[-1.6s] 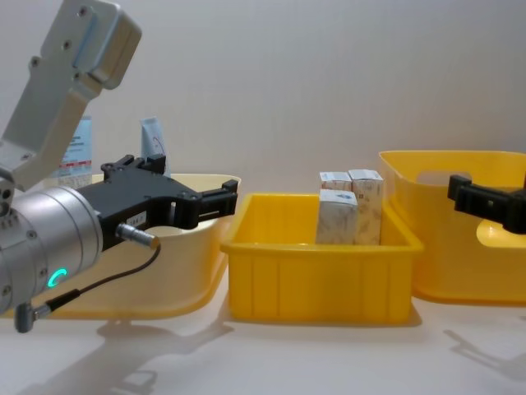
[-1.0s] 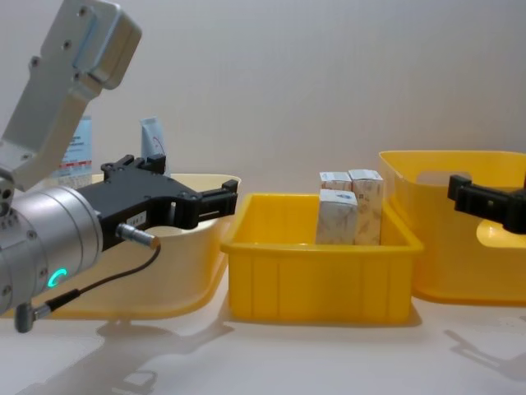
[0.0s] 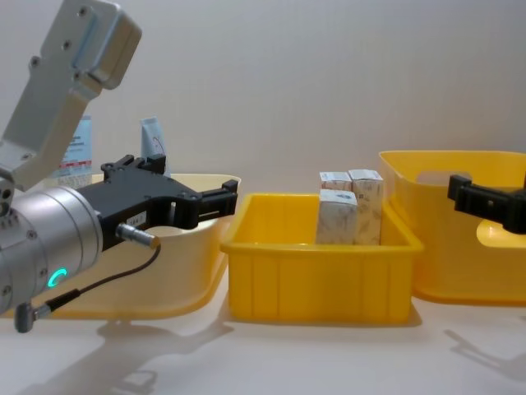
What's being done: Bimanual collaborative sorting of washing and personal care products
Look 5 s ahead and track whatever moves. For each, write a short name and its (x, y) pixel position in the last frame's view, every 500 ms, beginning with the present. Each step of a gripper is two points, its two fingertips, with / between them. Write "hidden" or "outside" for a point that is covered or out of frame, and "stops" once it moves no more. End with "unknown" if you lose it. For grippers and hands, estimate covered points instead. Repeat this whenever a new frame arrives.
white patterned soap box: (336, 245) (336, 245) (336, 245) (336, 245) (336, 245) (336, 245) (336, 245) (336, 245) (336, 245) (336, 245) (324, 244)
right gripper: (453, 188)/(524, 181) (459, 170)/(524, 166) (465, 152)/(524, 151) (447, 149)/(503, 150) (390, 170)/(446, 168) (334, 192)/(390, 186) (312, 198)/(375, 193) (291, 204)/(361, 200) (284, 208)/(358, 202) (285, 213)/(358, 205) (299, 212)/(340, 208)

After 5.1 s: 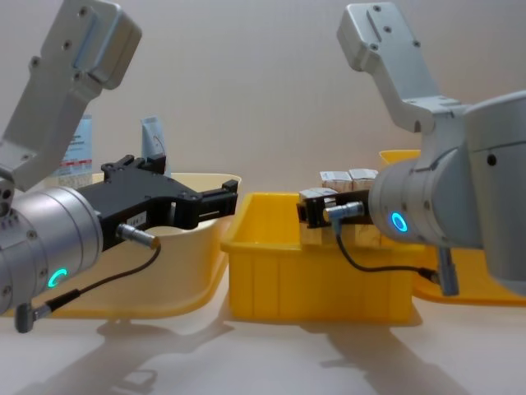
white patterned soap box: (321, 244) (323, 223) (331, 188) (377, 98) (459, 46) (505, 84) (514, 170) (517, 234) (518, 249) stops
left gripper: (159, 164)/(233, 195) (159, 164)/(233, 195) (159, 164)/(233, 195) (159, 164)/(233, 195) (159, 164)/(233, 195) (159, 164)/(233, 195) (159, 164)/(233, 195) (158, 162)/(231, 193) (143, 140)/(217, 174) (119, 106)/(195, 143) (112, 120)/(188, 145)
right gripper: (302, 212)/(337, 208) (303, 192)/(339, 188) (312, 157)/(347, 154) (359, 66)/(394, 65) (443, 10)/(478, 10) (490, 53)/(518, 52) (491, 110)/(524, 108) (480, 142)/(524, 139) (477, 151)/(524, 147) stops

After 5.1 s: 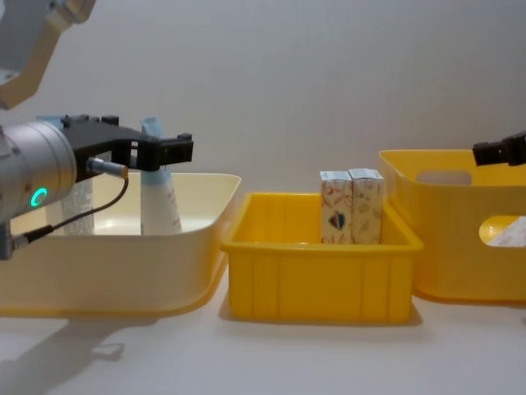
blue and white cleanser tube: (159, 200) (159, 200) (157, 199) (148, 199) (140, 198) (140, 198) (139, 199) (140, 197) (147, 176) (166, 127) (185, 94)
left gripper: (112, 125)/(187, 146) (114, 165)/(183, 177) (113, 181)/(178, 193) (126, 186)/(169, 195) (136, 190)/(161, 196) (137, 191)/(158, 196) (138, 191)/(156, 195) (139, 188)/(157, 192) (148, 167)/(166, 171) (166, 119)/(184, 122) (185, 83)/(202, 85)
right gripper: (477, 154)/(524, 150) (477, 154)/(524, 150) (477, 154)/(524, 150) (477, 154)/(524, 150) (477, 154)/(524, 150) (477, 154)/(524, 150) (477, 154)/(524, 150) (477, 154)/(524, 150) (477, 154)/(524, 150) (472, 151)/(523, 145) (447, 137)/(507, 120)

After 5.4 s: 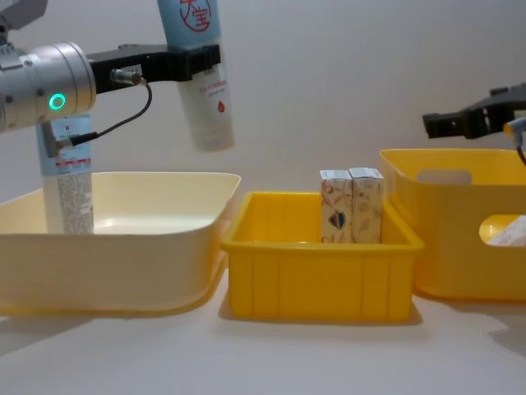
blue and white cleanser tube: (200, 67) (213, 61) (227, 53) (246, 44) (256, 41) (254, 46) (256, 49) (256, 49) (255, 50) stops
left gripper: (200, 55)/(216, 55) (212, 48)/(228, 48) (226, 40)/(242, 39) (246, 29)/(262, 26) (257, 25)/(273, 22) (256, 29)/(271, 26) (257, 33)/(273, 30) (258, 33)/(273, 31) (256, 34)/(272, 32) stops
right gripper: (427, 125)/(495, 100) (386, 127)/(450, 98) (339, 129)/(399, 96) (273, 122)/(330, 89) (221, 99)/(278, 68) (221, 88)/(281, 56) (243, 86)/(305, 55) (244, 93)/(305, 67) (235, 105)/(293, 84) (227, 111)/(280, 93) (225, 109)/(272, 93)

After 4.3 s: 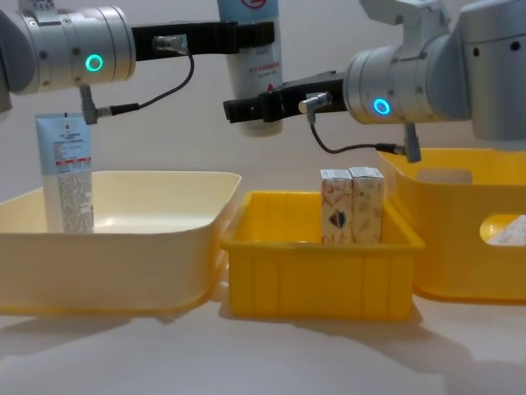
blue and white cleanser tube: (253, 51) (252, 51) (251, 52) (251, 52) (251, 52) (251, 52) (251, 52) (252, 53) (292, 46) (358, 34) (416, 35)
left gripper: (255, 35)/(270, 33) (254, 36)/(270, 33) (254, 36)/(269, 33) (253, 36)/(269, 34) (253, 36)/(269, 34) (253, 36)/(269, 34) (249, 36)/(272, 34) (238, 34)/(279, 34) (230, 33)/(283, 34) stops
right gripper: (228, 111)/(284, 93) (226, 110)/(276, 93) (224, 109)/(268, 94) (222, 108)/(261, 94) (222, 108)/(261, 94) (222, 108)/(261, 94) (222, 108)/(261, 94) (222, 108)/(262, 94) (262, 101)/(301, 88) (326, 90)/(365, 77) (390, 91)/(425, 80)

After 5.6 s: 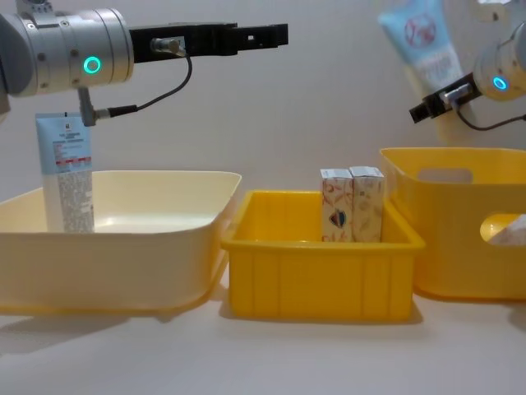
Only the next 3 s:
blue and white cleanser tube: (431, 72) (445, 108) (458, 145) (472, 181) stops
right gripper: (413, 114)/(449, 105) (413, 118)/(455, 108) (413, 122)/(461, 112) (413, 126)/(467, 116) (415, 125)/(470, 115) (419, 123)/(477, 113) (421, 122)/(480, 112)

